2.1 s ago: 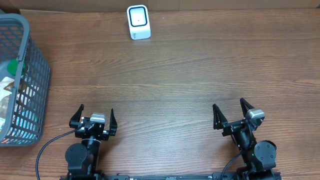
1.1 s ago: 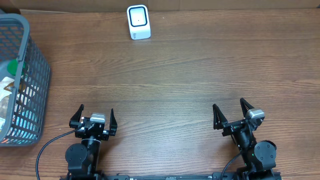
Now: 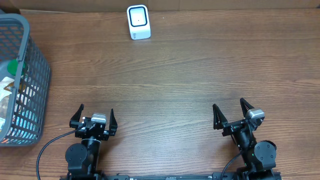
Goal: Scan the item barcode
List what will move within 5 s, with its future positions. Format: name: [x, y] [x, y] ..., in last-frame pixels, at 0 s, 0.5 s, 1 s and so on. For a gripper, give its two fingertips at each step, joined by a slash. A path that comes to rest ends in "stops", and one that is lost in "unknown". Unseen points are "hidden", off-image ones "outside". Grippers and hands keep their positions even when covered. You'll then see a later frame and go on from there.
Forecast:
robot's left gripper: [83, 105]/[111, 110] [83, 105]/[111, 110] [83, 105]/[111, 110] [83, 105]/[111, 109] [77, 102]/[107, 105] [79, 81]/[110, 86] [87, 57]/[116, 62] [68, 53]/[99, 49] outside outside outside/[3, 118]

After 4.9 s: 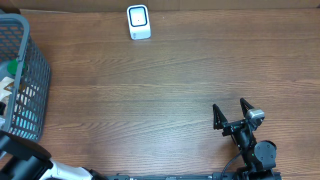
robot's left gripper: outside/[1, 115] outside/[4, 122] [4, 130]/[4, 130] outside [4, 60]/[5, 60] [114, 68]/[114, 68] [164, 82]/[165, 82] [178, 80]/[178, 80] [184, 87]/[195, 88] [159, 65]/[174, 66] [44, 46]/[66, 35]

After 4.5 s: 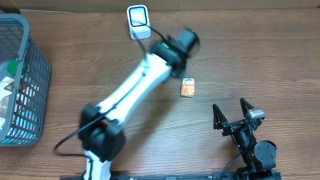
small teal tissue pack: [2, 124] [2, 124] [2, 124] [2, 124] hidden hidden hidden hidden hidden hidden [53, 62]
robot's left gripper: [159, 65]/[174, 66] [44, 46]/[66, 35] outside outside/[1, 108] [1, 137]/[12, 117] [3, 137]/[15, 118] [9, 136]/[18, 123] [15, 132]/[15, 132] outside outside [66, 71]/[66, 71]

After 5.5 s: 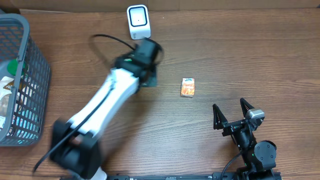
robot's left gripper: [144, 79]/[144, 79] [162, 79]/[162, 79] [161, 77]/[171, 81] [158, 62]/[172, 67] [76, 36]/[97, 31] outside/[3, 59] outside/[11, 93] [17, 122]/[30, 107] [24, 119]/[29, 113] [25, 116]/[25, 116] outside

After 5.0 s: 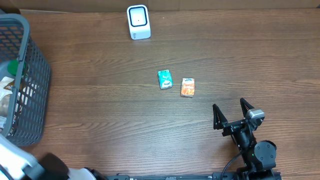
light teal wipes packet: hidden [44, 68] [121, 87] [138, 96] stops
robot's left gripper: outside [65, 54]/[66, 54] [129, 78]/[129, 78] [147, 90]/[147, 90] [140, 74]/[155, 77] [71, 37]/[93, 31] outside outside outside/[13, 99] [2, 114]/[18, 105] [11, 110]/[11, 110]

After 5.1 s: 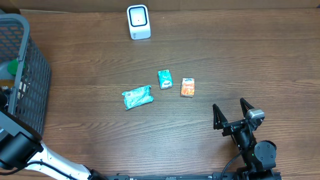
white and brown snack pouch: [6, 97] [5, 94] hidden [9, 104] [8, 110] stops
robot's left gripper: [11, 110]/[12, 110] [8, 108]/[8, 108] outside outside outside outside/[10, 94] [5, 107]/[26, 99] [8, 104]/[27, 98] [10, 106]/[25, 100] [8, 103]/[25, 95] outside/[12, 107]

